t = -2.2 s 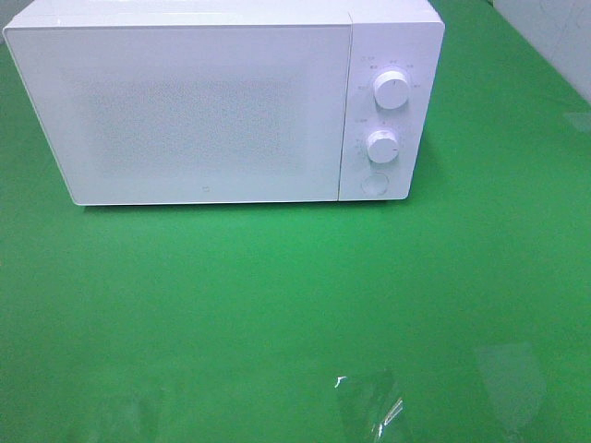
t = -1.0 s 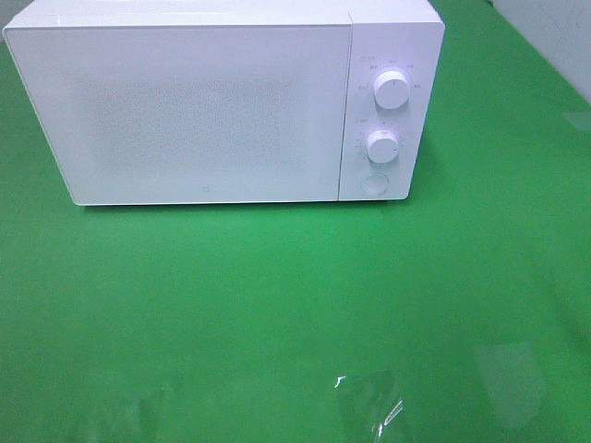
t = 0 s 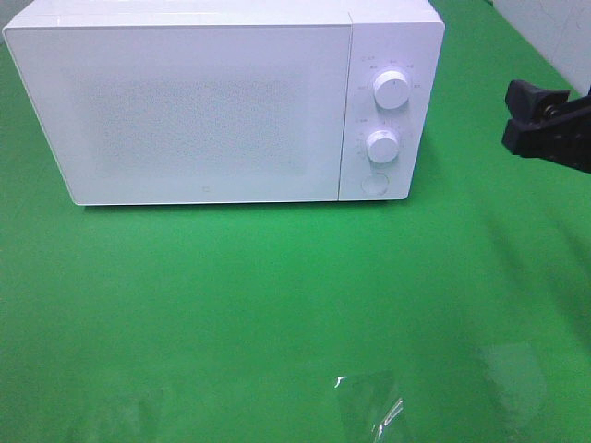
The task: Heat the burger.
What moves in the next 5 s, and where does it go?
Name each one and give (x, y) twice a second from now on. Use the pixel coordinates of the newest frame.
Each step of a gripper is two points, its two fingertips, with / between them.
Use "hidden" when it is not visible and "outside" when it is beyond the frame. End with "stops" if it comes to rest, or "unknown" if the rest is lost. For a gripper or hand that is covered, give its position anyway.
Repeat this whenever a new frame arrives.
right gripper: (511, 87)/(517, 83) (442, 141)/(448, 138) (404, 174)/(410, 171) (412, 174)/(417, 169) (419, 182)/(421, 175) (407, 195)/(408, 189) (394, 197)/(394, 190) (388, 192)/(388, 186) (376, 187)/(376, 181) (369, 184)/(369, 179) (370, 183)/(370, 177)

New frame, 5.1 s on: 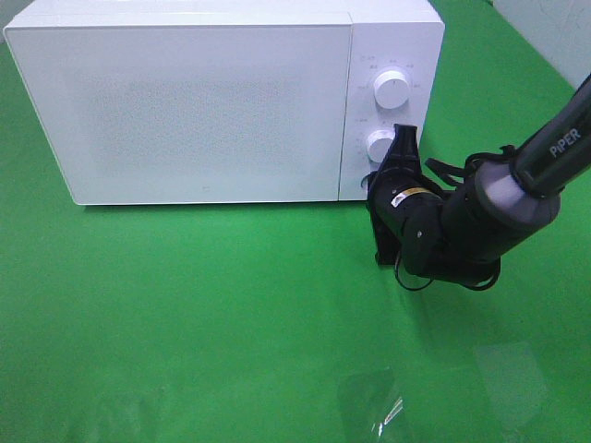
white microwave door: (187, 114) (161, 147) (119, 187) (94, 210) stops
right gripper: (370, 183)/(370, 177) (370, 183)/(370, 177) (370, 183)/(370, 177) (369, 192)/(369, 186) (364, 213)/(364, 206) (355, 221)/(359, 215) (368, 226)/(373, 222) (378, 205)/(382, 191) (393, 200)/(390, 148) (395, 201)/(383, 131) (352, 192)/(340, 119)

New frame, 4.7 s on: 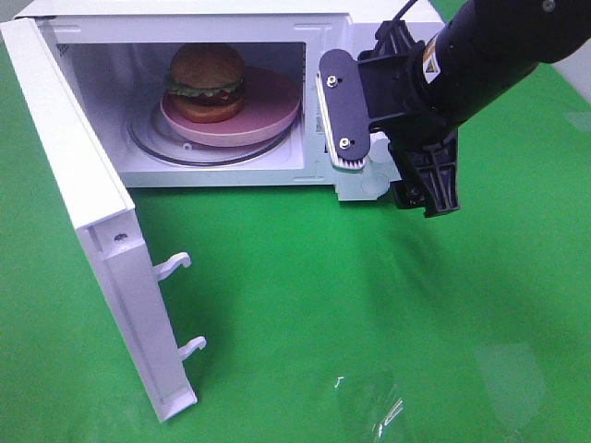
pink plate: (231, 107) (231, 107) (231, 107) (231, 107) (231, 108) (232, 110) (228, 122) (229, 122) (226, 134) (224, 145) (247, 165)
burger: (206, 83) (206, 83) (206, 83) (206, 83) (206, 83) (207, 84) (205, 91) (207, 91) (201, 104) (192, 121) (207, 143)
right gripper: (395, 201)/(380, 125) (328, 188)/(318, 117) (284, 176)/(278, 113) (261, 168)/(258, 111) (252, 161)/(251, 118) (250, 151)/(249, 130) (246, 151)/(246, 142) (247, 151)/(247, 142) (251, 157)/(251, 147) (265, 162)/(265, 151) (296, 183)/(296, 172)

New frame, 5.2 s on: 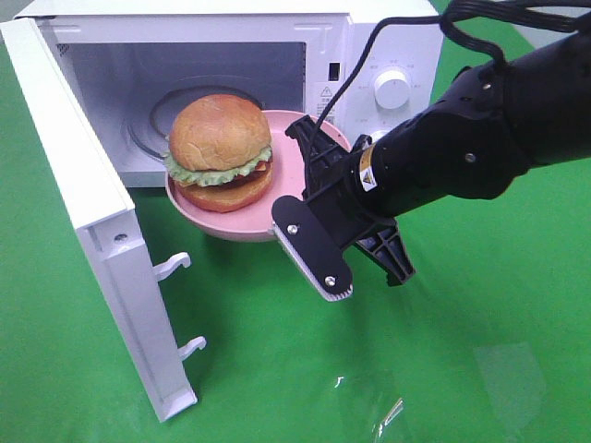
pink plate: (261, 175) (301, 186) (376, 205) (479, 219) (574, 229) (589, 228) (589, 201) hidden hidden hidden hidden
burger: (220, 153) (262, 158) (330, 171) (431, 174) (524, 177) (581, 180) (589, 155) hidden hidden hidden hidden
right gripper: (311, 196)/(311, 185) (365, 214)/(365, 203) (450, 241)/(450, 230) (539, 293)/(533, 275) outside outside outside outside outside outside (589, 295)/(589, 284)

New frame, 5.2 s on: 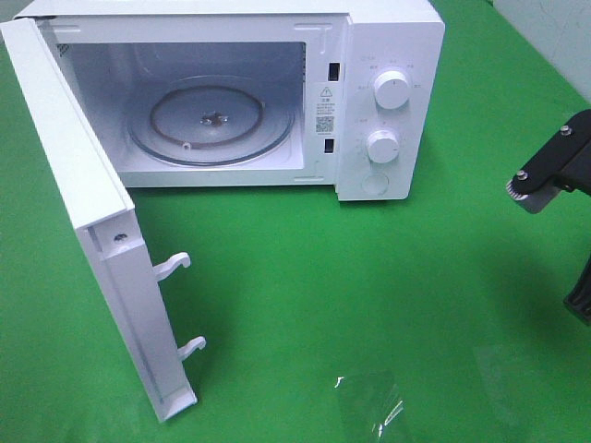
right gripper: (589, 295)/(589, 284) (589, 305)/(589, 293) (571, 317)/(577, 307) (548, 329)/(569, 319) (531, 319)/(566, 305) (536, 296)/(574, 281) (552, 301)/(589, 290) outside outside outside outside

